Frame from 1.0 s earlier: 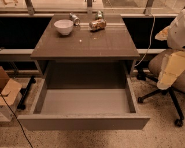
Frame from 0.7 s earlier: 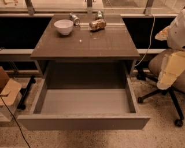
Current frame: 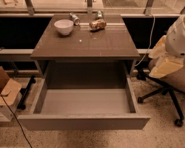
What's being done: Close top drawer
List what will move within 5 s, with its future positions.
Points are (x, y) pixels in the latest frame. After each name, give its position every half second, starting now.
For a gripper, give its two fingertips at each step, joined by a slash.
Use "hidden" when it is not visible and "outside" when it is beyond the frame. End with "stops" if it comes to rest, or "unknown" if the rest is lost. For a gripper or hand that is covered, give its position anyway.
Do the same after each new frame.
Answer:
gray top drawer: (85, 95) (85, 95) (85, 95) (85, 95) (85, 95) (85, 95) (85, 95) (85, 95) (85, 94) (85, 92) (85, 90)
robot gripper with yellow fingers: (150, 76)/(149, 56) (147, 81)/(145, 72) (145, 88)/(143, 83) (144, 93)/(142, 89) (142, 100)/(140, 96) (140, 111)/(138, 106) (138, 121)/(136, 117) (137, 123)/(135, 119) (136, 124)/(134, 120) (133, 122)/(131, 118) (131, 120)/(129, 116)

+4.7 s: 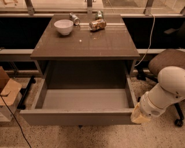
gray top drawer: (85, 92) (85, 89) (85, 86) (85, 85) (85, 82) (85, 80) (85, 79) (85, 76) (85, 75) (85, 74) (85, 71)
robot gripper with yellow fingers: (133, 122)/(131, 118) (130, 119)/(128, 115) (127, 114)/(126, 110) (126, 110)/(125, 107) (125, 107)/(124, 104) (123, 103)/(122, 100) (119, 100)/(119, 97) (116, 95)/(115, 91) (114, 91)/(114, 88) (113, 90)/(112, 87) (112, 86)/(112, 84)

